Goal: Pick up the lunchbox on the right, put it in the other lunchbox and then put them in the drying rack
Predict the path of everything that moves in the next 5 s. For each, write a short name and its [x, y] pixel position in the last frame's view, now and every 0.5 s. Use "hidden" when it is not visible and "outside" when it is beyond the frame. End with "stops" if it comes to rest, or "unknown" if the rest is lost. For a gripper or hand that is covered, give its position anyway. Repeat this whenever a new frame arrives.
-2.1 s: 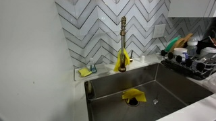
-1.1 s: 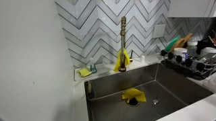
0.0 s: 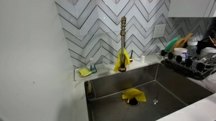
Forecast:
clear plastic lunchbox: [214, 83] hidden hidden hidden [208, 38] [206, 39] [205, 39] [206, 38] [208, 37] stops
smaller clear plastic lunchbox: [215, 82] hidden hidden hidden [209, 38] [207, 38] [206, 38] [207, 38] [209, 37] stops

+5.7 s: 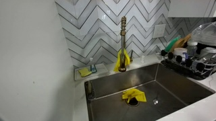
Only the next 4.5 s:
clear plastic lunchbox: [208, 35] [208, 33] [212, 30] [214, 34] [211, 40] [210, 42] stops
smaller clear plastic lunchbox: [209, 34] [209, 32] [213, 30] [215, 34] [212, 39] [211, 42] stops

